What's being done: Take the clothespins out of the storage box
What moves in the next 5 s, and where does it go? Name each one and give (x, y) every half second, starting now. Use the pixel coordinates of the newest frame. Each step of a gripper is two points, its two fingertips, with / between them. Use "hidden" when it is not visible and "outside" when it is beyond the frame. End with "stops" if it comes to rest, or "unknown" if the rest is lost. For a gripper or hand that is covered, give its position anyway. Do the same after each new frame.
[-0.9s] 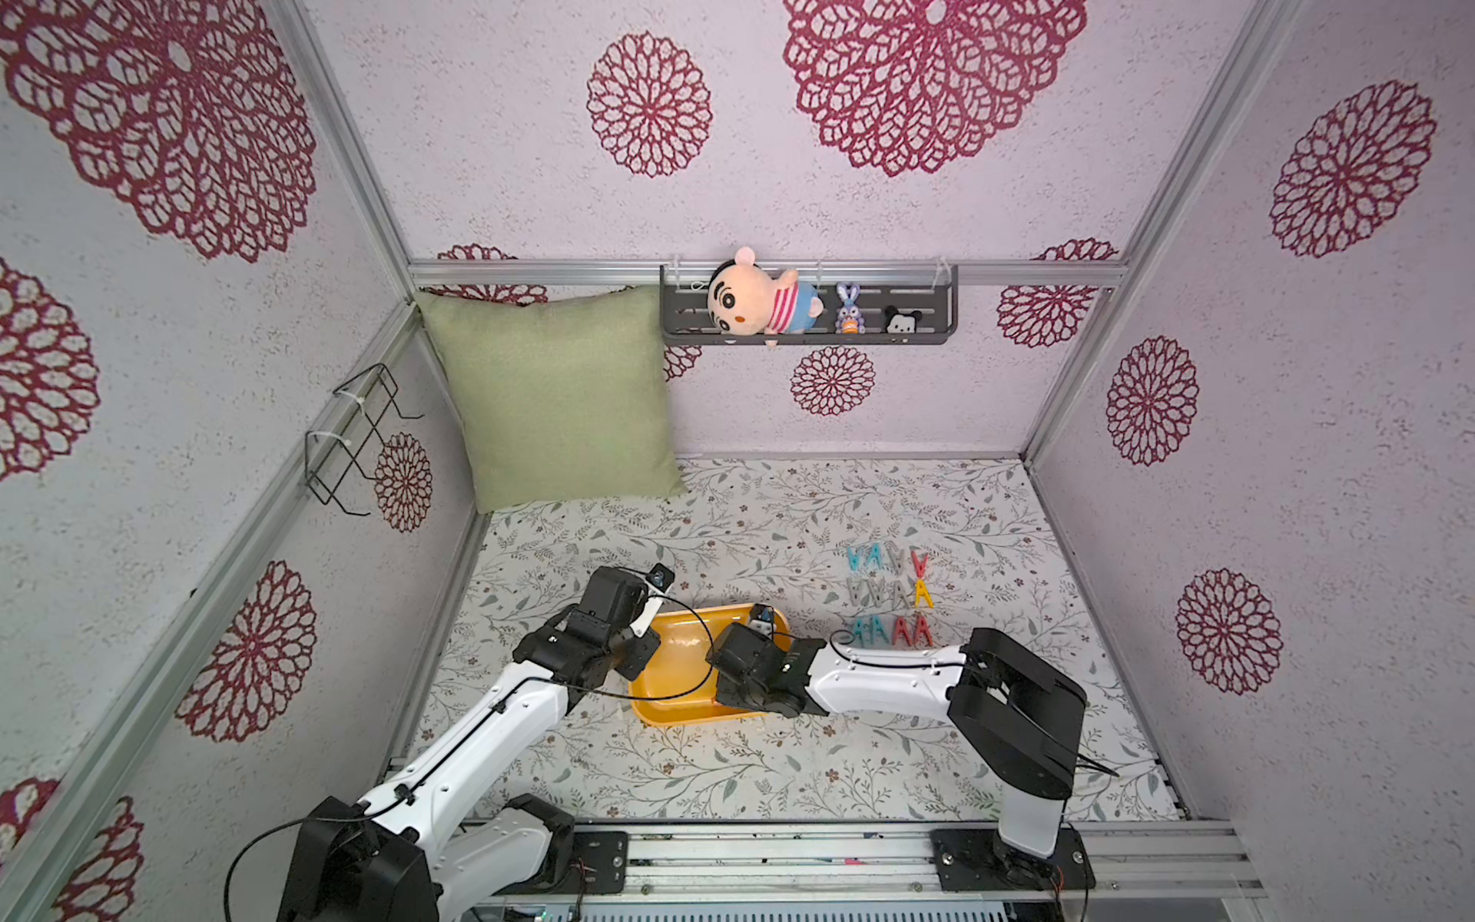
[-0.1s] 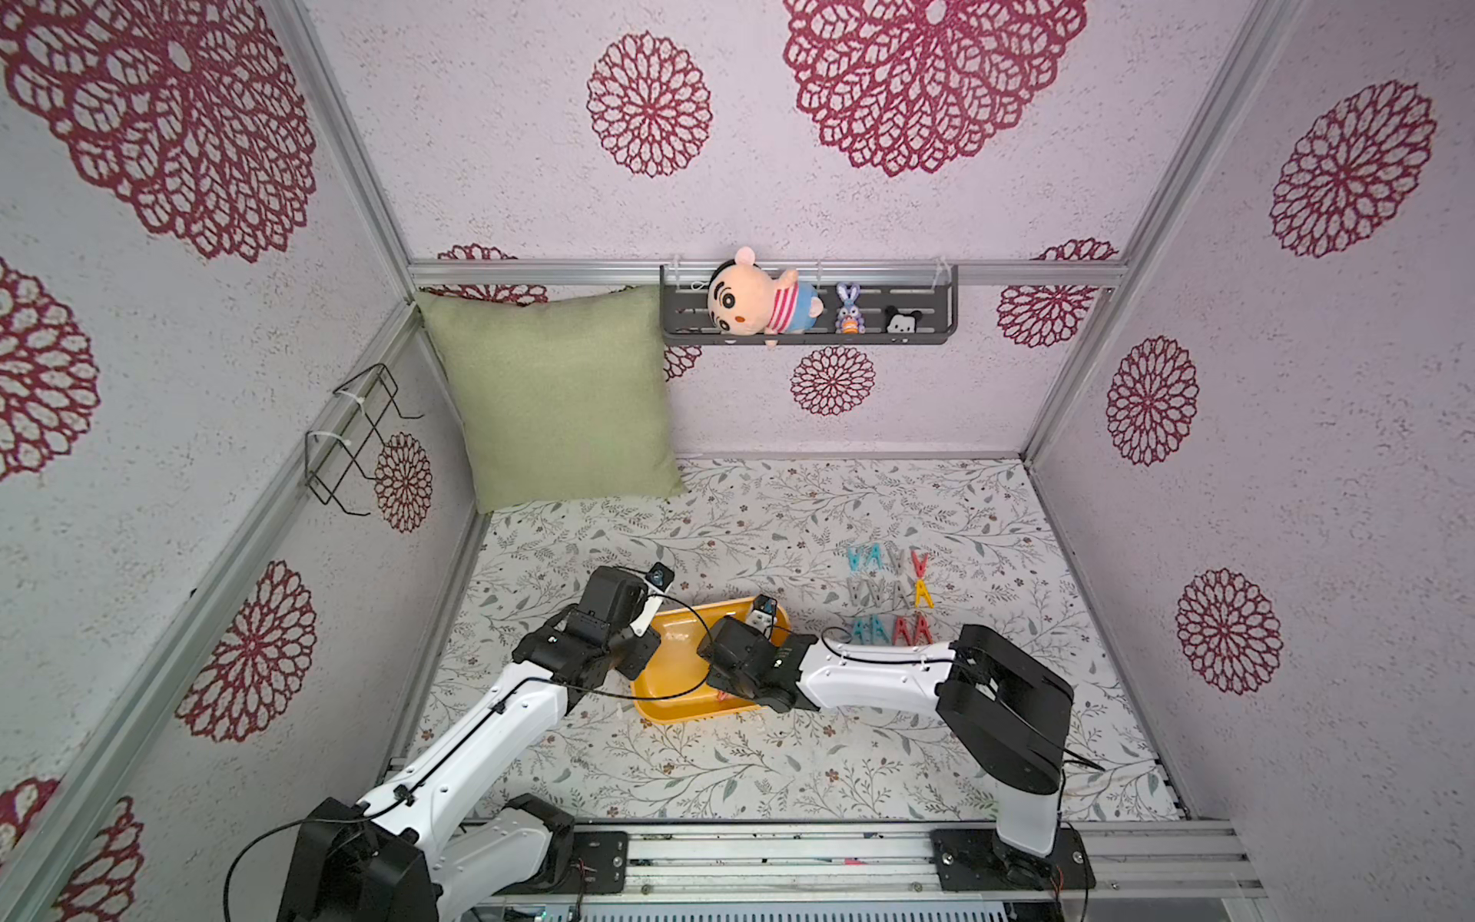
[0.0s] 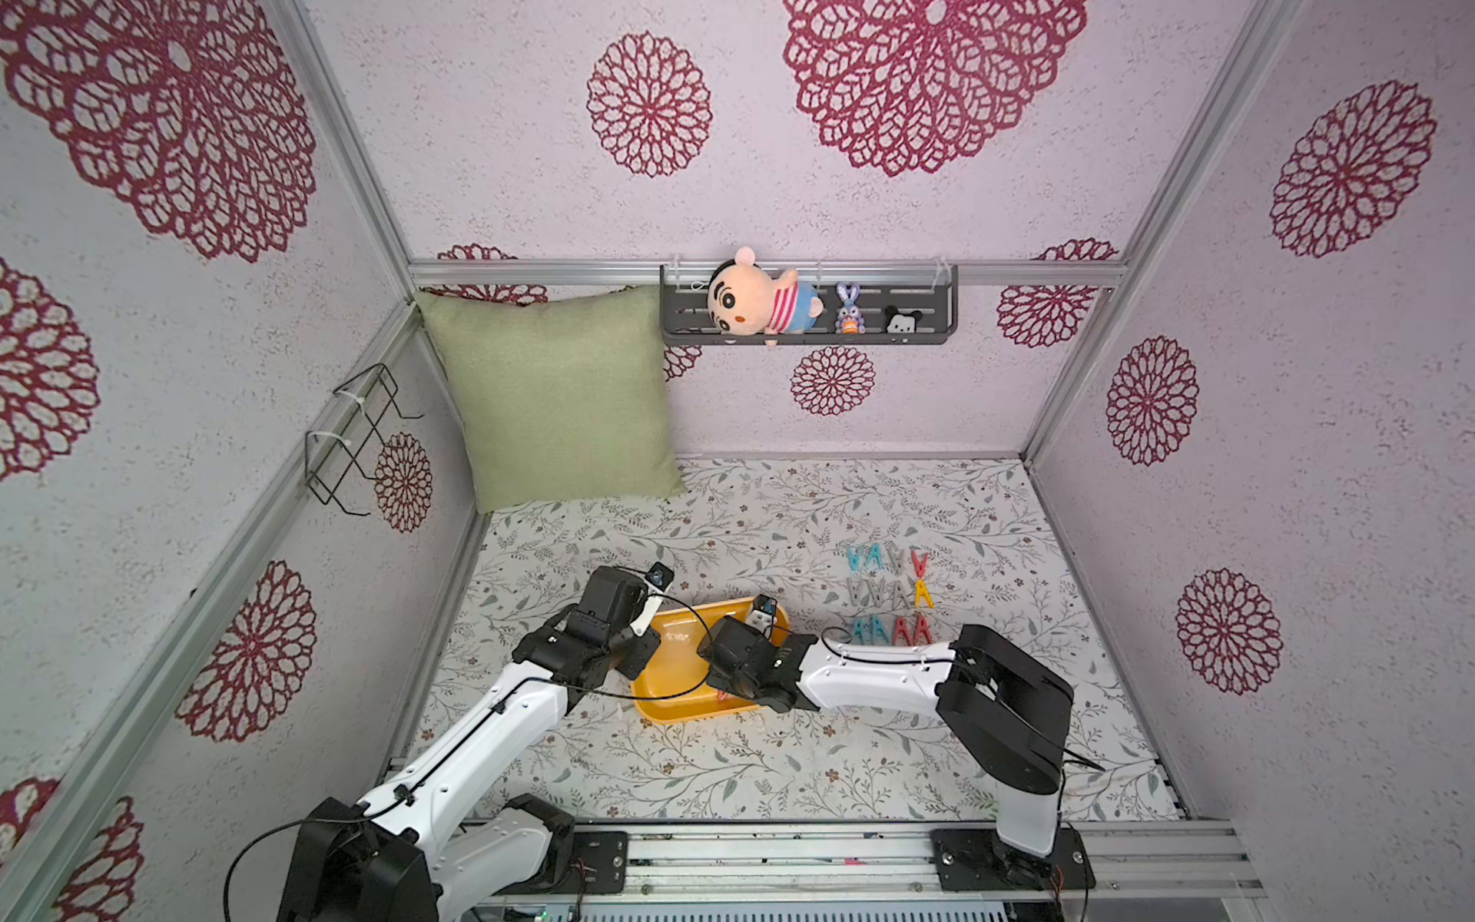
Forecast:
red clothespin: hidden hidden hidden (846, 664) (876, 671) (860, 671) stops
robot's left gripper: (635, 627)/(640, 630) (637, 630)/(642, 633) (646, 630)/(655, 638) (616, 595)/(657, 625) (553, 605)/(607, 608) (540, 621)/(598, 620) (541, 621)/(598, 620) (544, 621)/(600, 620) (544, 621)/(601, 620) (533, 618)/(592, 616) (508, 575)/(567, 566)
robot's right gripper: (727, 667)/(728, 668) (743, 663)/(744, 664) (769, 635)/(770, 635) (851, 635)/(853, 635) (869, 658)/(870, 658) (849, 660)/(851, 660) (846, 660)/(847, 660) (842, 661)/(855, 659) (832, 643)/(860, 639) (832, 604)/(885, 596) (879, 573)/(941, 565)

